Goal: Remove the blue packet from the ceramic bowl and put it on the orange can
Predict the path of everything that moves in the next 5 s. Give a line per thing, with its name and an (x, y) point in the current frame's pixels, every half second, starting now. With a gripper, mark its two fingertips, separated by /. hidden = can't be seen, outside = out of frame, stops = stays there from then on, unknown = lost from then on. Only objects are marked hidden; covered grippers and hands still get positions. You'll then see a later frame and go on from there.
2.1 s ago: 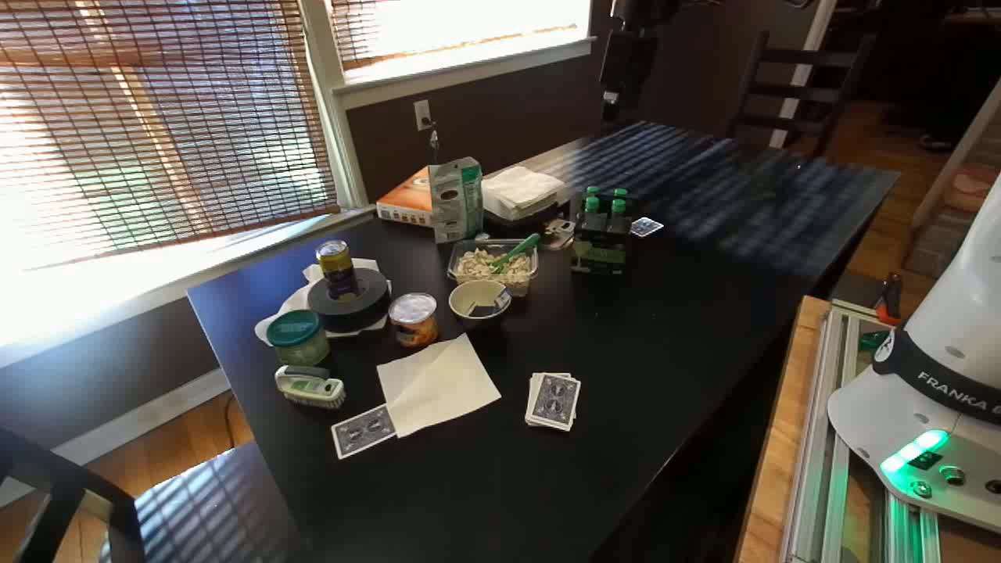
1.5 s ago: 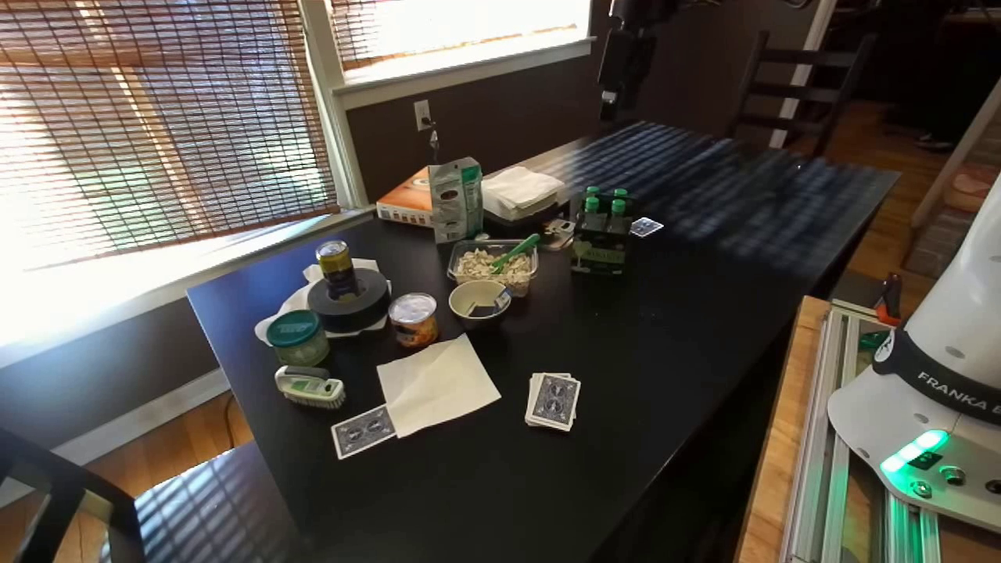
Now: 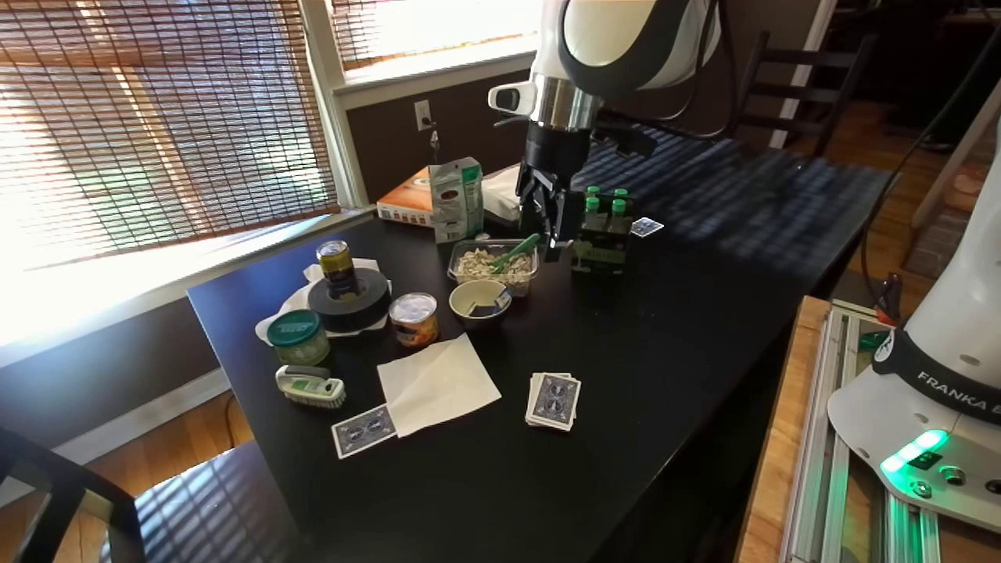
blue packet: (490, 305) (490, 305) (490, 305) (490, 305) (490, 305) (490, 305) (488, 305) (468, 287) (424, 242) (402, 270) (405, 255)
gripper: (526, 230)/(549, 258) (503, 232)/(535, 265) (480, 275)/(522, 302) (479, 263)/(513, 290) (483, 269)/(518, 294) (491, 283)/(512, 298) (499, 291)/(501, 292) (476, 273)/(477, 273) (439, 222)/(439, 223) (415, 251)/(415, 251) (420, 235)/(420, 235)

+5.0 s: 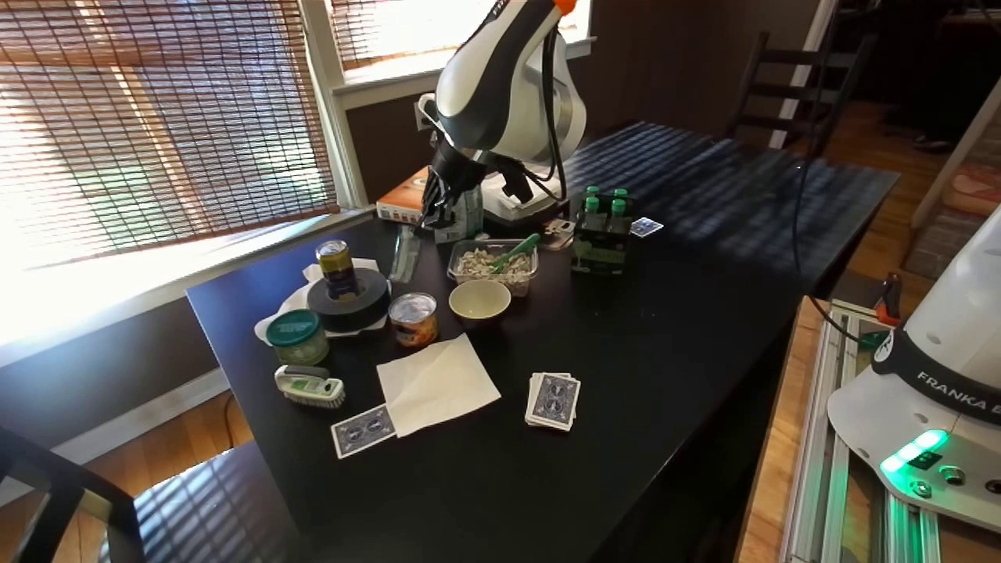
blue packet: (405, 255) (417, 248) (450, 235) (448, 243) (425, 260) (402, 266) hidden hidden hidden hidden hidden
gripper: (420, 235)/(420, 235) (428, 222)/(428, 222) (461, 210)/(461, 210) (456, 222)/(456, 223) (437, 237)/(437, 237) (409, 237)/(409, 237) (402, 239)/(402, 240) stops

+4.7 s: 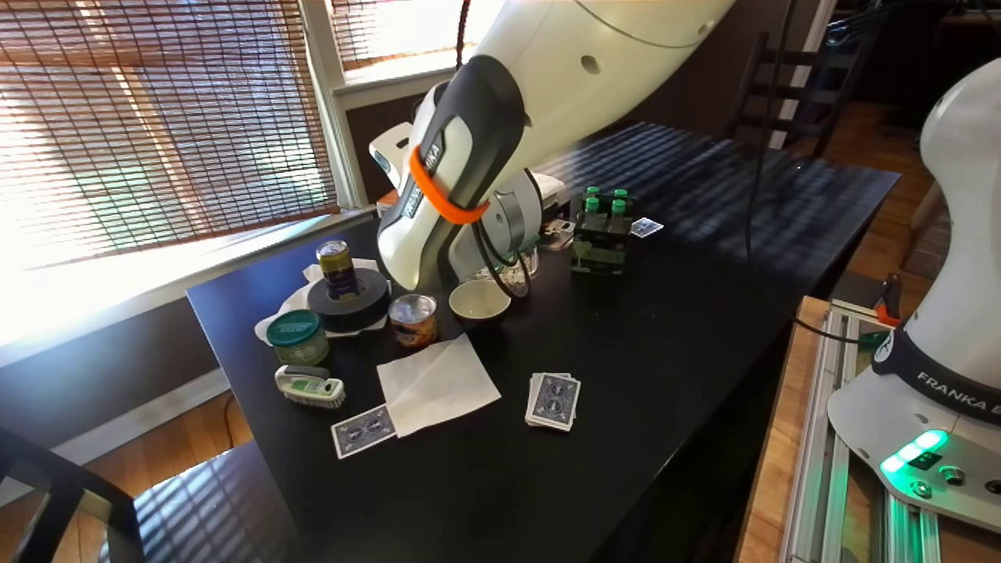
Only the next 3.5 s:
gripper: (406, 238)/(406, 238) (409, 256)/(409, 256) (421, 289)/(421, 289) (429, 315)/(429, 315) (436, 328)/(437, 329) (420, 318)/(420, 318) (416, 315)/(416, 318) (408, 273)/(407, 298)

